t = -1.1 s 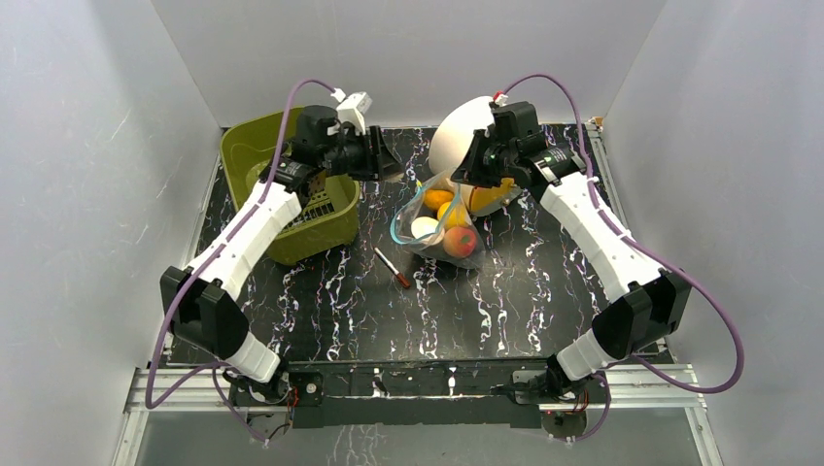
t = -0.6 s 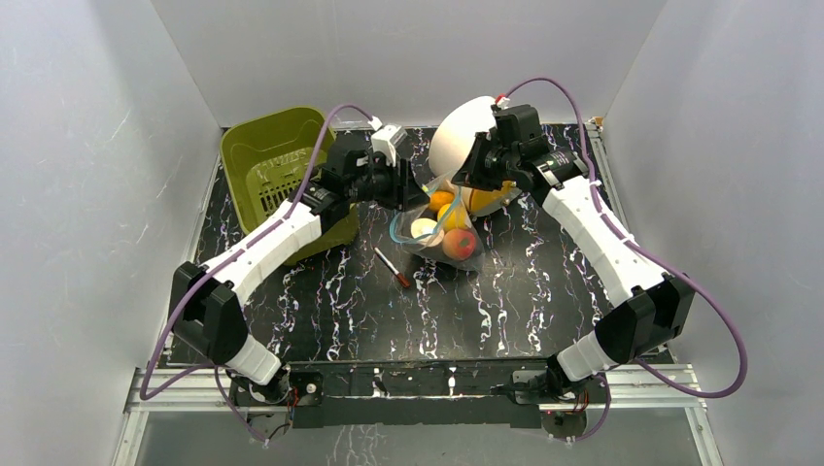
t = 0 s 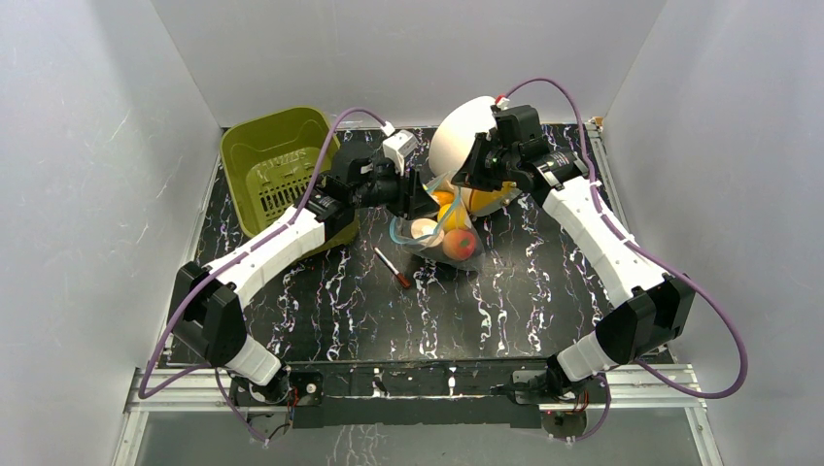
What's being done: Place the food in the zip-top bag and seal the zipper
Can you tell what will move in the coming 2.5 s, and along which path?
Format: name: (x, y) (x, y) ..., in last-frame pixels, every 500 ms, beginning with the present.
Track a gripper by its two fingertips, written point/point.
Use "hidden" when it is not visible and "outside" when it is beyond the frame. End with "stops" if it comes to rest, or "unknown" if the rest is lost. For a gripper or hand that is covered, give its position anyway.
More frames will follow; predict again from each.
clear zip-top bag with blue zipper: (439, 225) (441, 230) (445, 240) (448, 249) (446, 254) (444, 260)
beige garlic bulb: (424, 227) (428, 233) (439, 245) (447, 255) (447, 259) (448, 264)
red peach: (460, 243) (463, 247) (469, 256) (473, 263) stops
yellow lemon: (452, 216) (452, 220) (453, 229) (453, 237) (452, 241) (451, 245)
orange food piece: (442, 202) (441, 206) (441, 215) (439, 223) (435, 231) (431, 238)
round white food piece: (426, 232) (428, 238) (431, 252) (435, 264) (438, 272) (440, 279)
robot's left gripper: (430, 200)/(438, 206) (423, 195)/(438, 206) (415, 188)/(422, 211) (415, 214)/(417, 234) (424, 224)/(423, 238) (426, 233)/(425, 243)
robot's right gripper: (454, 180)/(454, 180) (452, 181)/(452, 181) (459, 194)/(459, 194) (454, 212)/(454, 212) stops

